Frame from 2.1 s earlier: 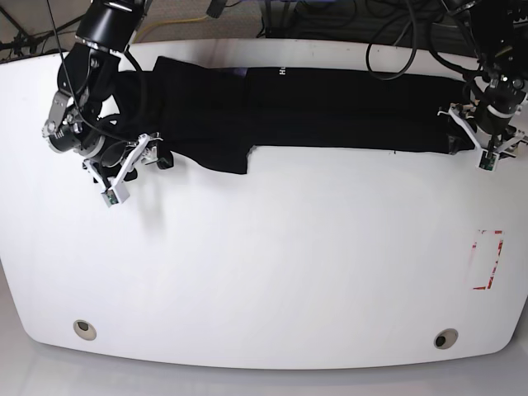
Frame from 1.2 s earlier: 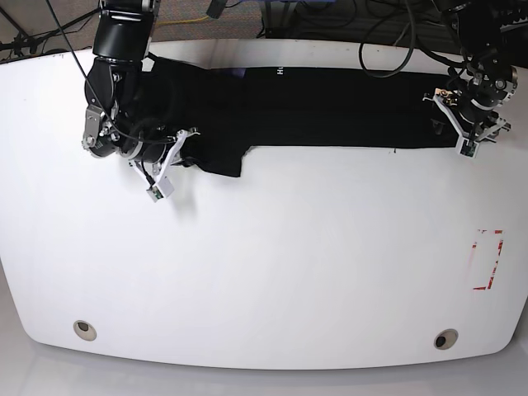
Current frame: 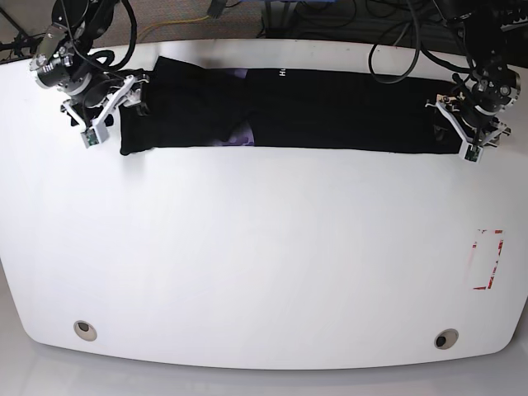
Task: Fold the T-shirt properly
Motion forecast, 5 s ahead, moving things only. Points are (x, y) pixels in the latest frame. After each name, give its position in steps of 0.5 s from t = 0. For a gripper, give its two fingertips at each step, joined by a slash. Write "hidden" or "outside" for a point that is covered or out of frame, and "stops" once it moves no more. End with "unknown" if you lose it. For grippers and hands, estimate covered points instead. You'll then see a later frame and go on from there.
black T-shirt with colourful print: (289, 109) (289, 109) (290, 110) (291, 112) (293, 115) (264, 123) (246, 125) (245, 125) (245, 125) (245, 123) (246, 120)
robot's left gripper: (467, 150)/(441, 142) (483, 169)/(456, 165) (507, 141)/(474, 142) (482, 126)/(455, 126) (467, 137)/(463, 136) (384, 152)/(380, 150) (316, 154)/(313, 151) (296, 149)/(280, 130) (324, 169)/(306, 151) (372, 152)/(366, 148) (367, 146)/(362, 143)
robot's right gripper: (149, 117)/(116, 126) (163, 117)/(141, 124) (177, 108)/(159, 110) (176, 110)/(159, 112) (176, 113)/(158, 115) (176, 117)/(158, 120) (176, 118)/(158, 120) (175, 119)/(157, 122) (171, 133)/(152, 136) (113, 151)/(86, 148) (142, 147)/(121, 142)

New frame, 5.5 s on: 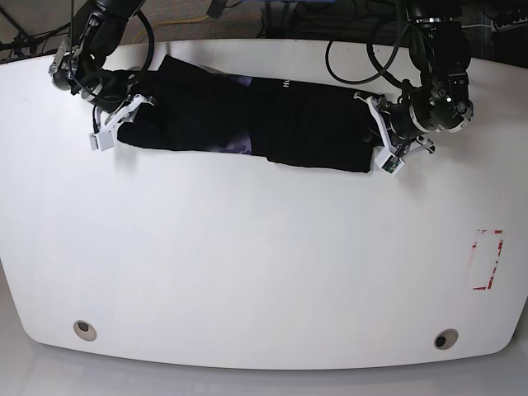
black T-shirt with colourful print: (246, 117) (248, 132) (280, 133) (284, 138) (290, 136) (293, 134) (293, 134) (292, 134) (289, 134) (292, 137) (318, 152)
robot's left gripper: (368, 147)/(363, 143) (354, 144)/(349, 140) (335, 137)/(330, 133) (330, 134)/(325, 130) (393, 162)/(378, 156) (457, 142)/(442, 137) (388, 131)/(375, 123) (334, 142)/(320, 135) (315, 126)/(312, 124) (318, 152)/(315, 150) (372, 186)/(369, 184)
robot's right gripper: (159, 131)/(157, 131) (170, 149)/(167, 150) (265, 156)/(263, 157) (292, 158)/(278, 167) (324, 157)/(303, 174) (371, 154)/(351, 173) (294, 163)/(273, 184) (263, 157)/(242, 178) (259, 176)/(237, 196) (262, 169)/(240, 189) (262, 168)/(239, 188)

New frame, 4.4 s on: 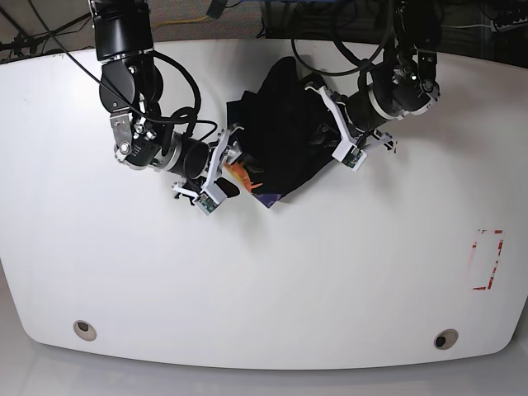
black T-shirt with colourful print: (286, 134) (313, 149) (340, 164) (340, 164) (340, 164) (335, 160) (327, 139) (354, 133) (376, 134) (376, 134) (394, 152)
robot's left gripper: (317, 150)/(315, 148) (365, 175)/(362, 174) (397, 213)/(382, 206) (448, 204)/(424, 198) (399, 147)/(375, 139) (380, 159)/(358, 149) (389, 196)/(366, 185) (393, 214)/(369, 200) (376, 171)/(351, 156) (389, 163)/(363, 160) (402, 159)/(379, 158)
robot's right gripper: (261, 172)/(239, 193) (262, 167)/(239, 187) (271, 174)/(248, 195) (279, 210)/(256, 226) (300, 213)/(278, 230) (290, 186)/(269, 205) (288, 134)/(267, 156) (316, 117)/(295, 141) (336, 122)/(314, 147) (279, 153)/(254, 173) (267, 161)/(242, 177)

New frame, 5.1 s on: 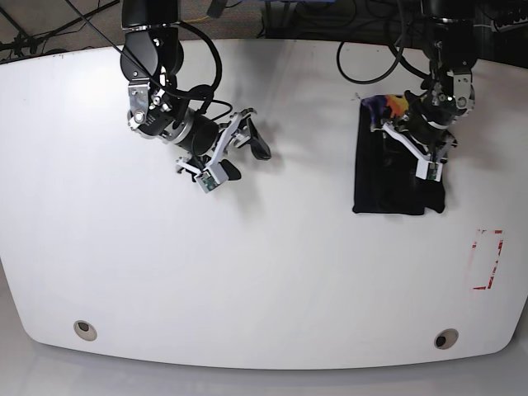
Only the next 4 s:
black T-shirt with colourful print: (398, 156) (512, 139) (513, 137) (515, 135) stops
robot's left gripper: (415, 161)/(392, 159) (525, 149)/(504, 145) outside/(514, 174) (467, 188)/(440, 184) (411, 102)/(388, 98) (396, 21)/(376, 17) outside outside/(360, 0) (375, 14)/(361, 14)
robot's right gripper: (263, 163)/(237, 179) (255, 167)/(229, 184) (249, 170)/(223, 186) (199, 174)/(170, 188) (162, 110)/(133, 117) (164, 30)/(138, 34) outside (197, 10)/(178, 5) (191, 17)/(169, 17)

